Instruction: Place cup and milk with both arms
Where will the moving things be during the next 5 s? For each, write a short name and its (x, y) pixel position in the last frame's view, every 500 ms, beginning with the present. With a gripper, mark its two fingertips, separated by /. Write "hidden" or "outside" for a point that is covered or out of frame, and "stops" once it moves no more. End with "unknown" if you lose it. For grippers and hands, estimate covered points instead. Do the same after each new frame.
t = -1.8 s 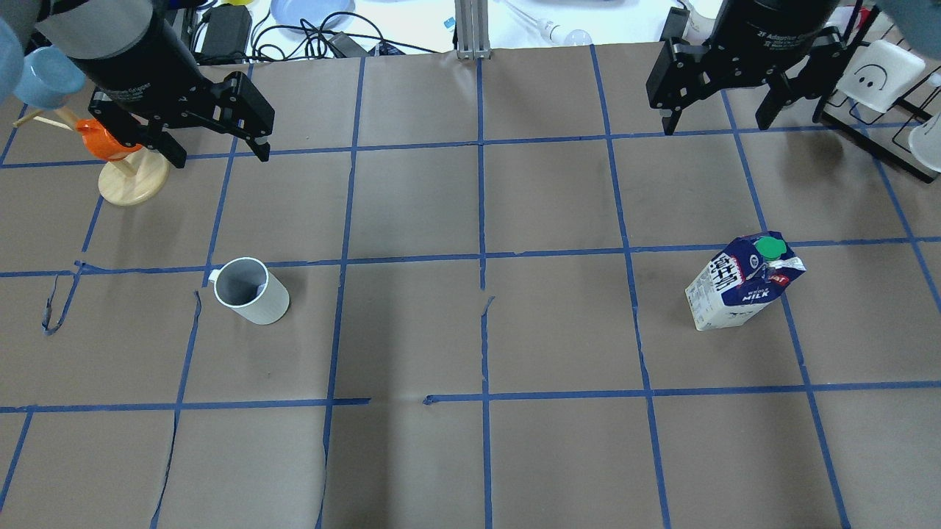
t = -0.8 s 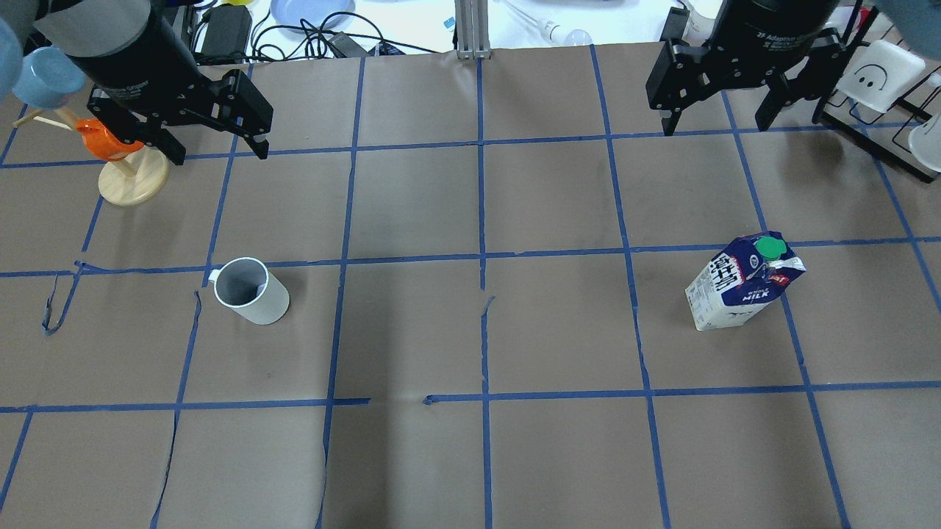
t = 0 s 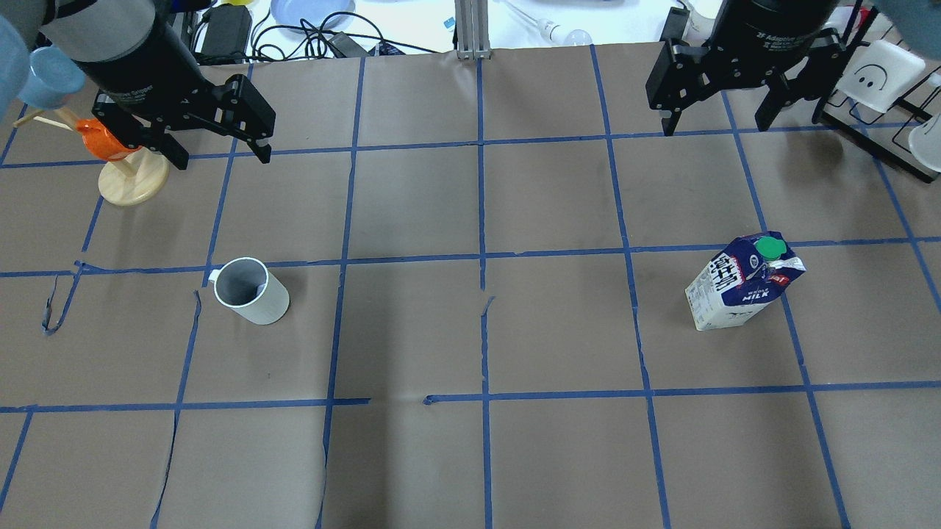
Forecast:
white mug: (251, 291) (251, 291) (251, 291) (251, 291) (251, 291) (251, 291) (251, 291) (250, 291) (256, 248) (329, 198) (394, 195)
robot's left gripper: (189, 164)/(265, 156) (176, 174)/(250, 164) (137, 223)/(204, 198) (163, 277)/(223, 246) (170, 297)/(226, 266) (190, 318)/(243, 288) (201, 319)/(248, 293) (226, 309)/(233, 305) (230, 267)/(233, 265) (305, 210)/(308, 208) (393, 211)/(396, 209)

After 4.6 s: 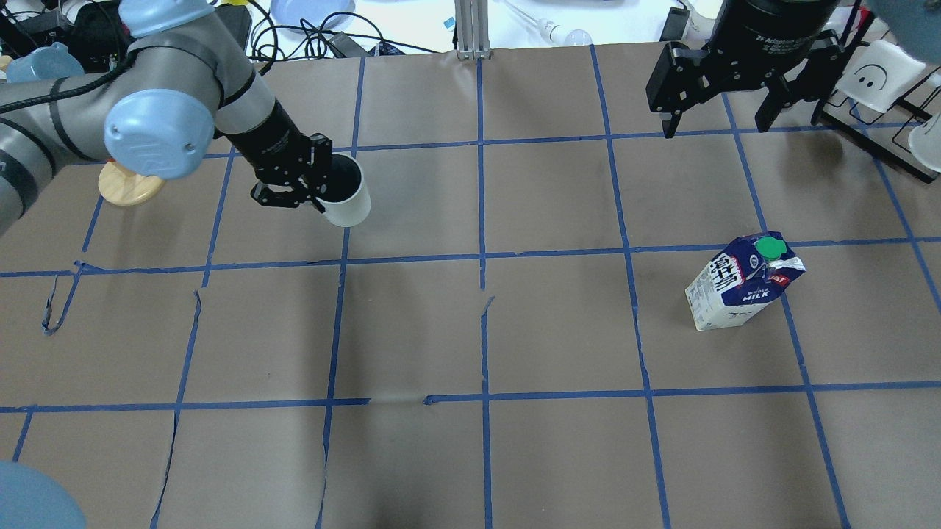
white mug: (341, 191) (404, 195) (454, 197) (468, 202) stops
robot's left gripper: (320, 208)/(323, 206) (405, 211)/(407, 208) (443, 214)/(444, 211) (461, 215)/(462, 213) (455, 215)/(469, 190) (398, 179)/(439, 141) (289, 133)/(349, 113) (211, 125)/(280, 114) (197, 146)/(269, 134) (203, 172)/(274, 159) (203, 174)/(274, 160)
robot's right gripper: (670, 131)/(756, 126) (670, 131)/(755, 126) (669, 131)/(755, 126) (669, 131)/(755, 126) (669, 131)/(755, 126) (669, 131)/(754, 126) (668, 135)/(753, 130) (672, 168)/(752, 158) (717, 196)/(789, 185) (740, 229)/(803, 215) (734, 256)/(793, 241)

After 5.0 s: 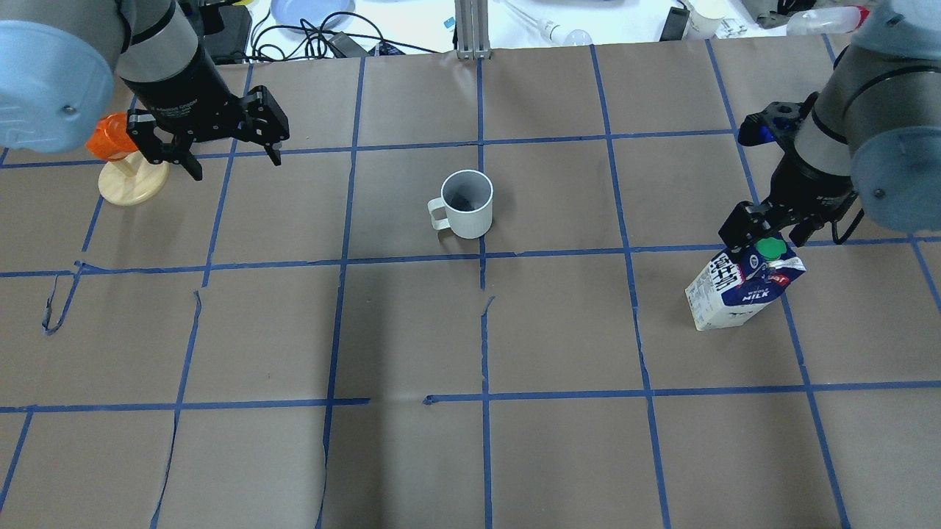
blue and white milk carton: (743, 281) (744, 277) (746, 274) (739, 248) (702, 205) (632, 169) (572, 183) (538, 189) (527, 190) stops
robot's right gripper: (734, 256)/(793, 241) (738, 265)/(783, 254) (748, 263)/(774, 257) (753, 227)/(779, 222) (706, 181)/(734, 178) (630, 142)/(657, 138) (566, 156)/(591, 154) (526, 165)/(552, 164) (516, 168)/(542, 167) (505, 169)/(553, 167) (506, 140)/(569, 138)

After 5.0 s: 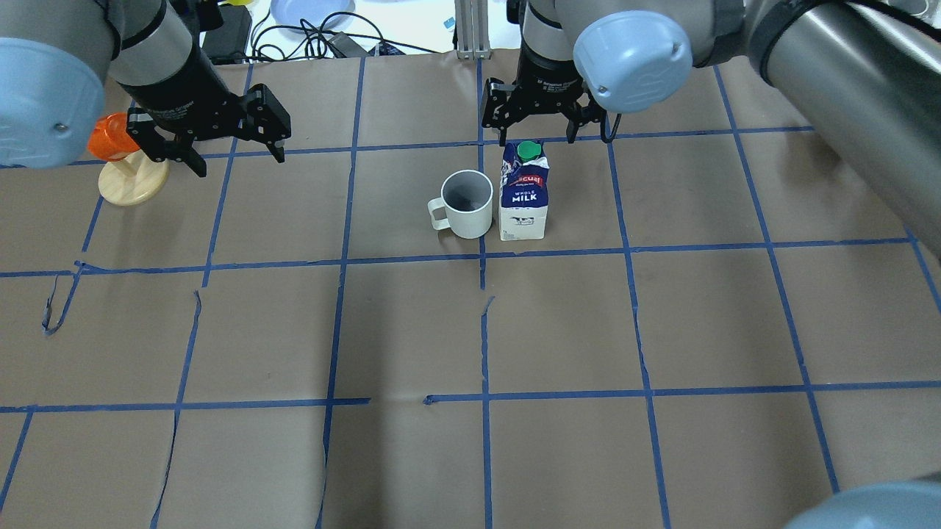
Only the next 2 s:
robot's right gripper: (506, 141)/(568, 138) (528, 149)/(601, 145) (570, 168)/(649, 161) (618, 154)/(698, 148) (635, 151)/(717, 147)

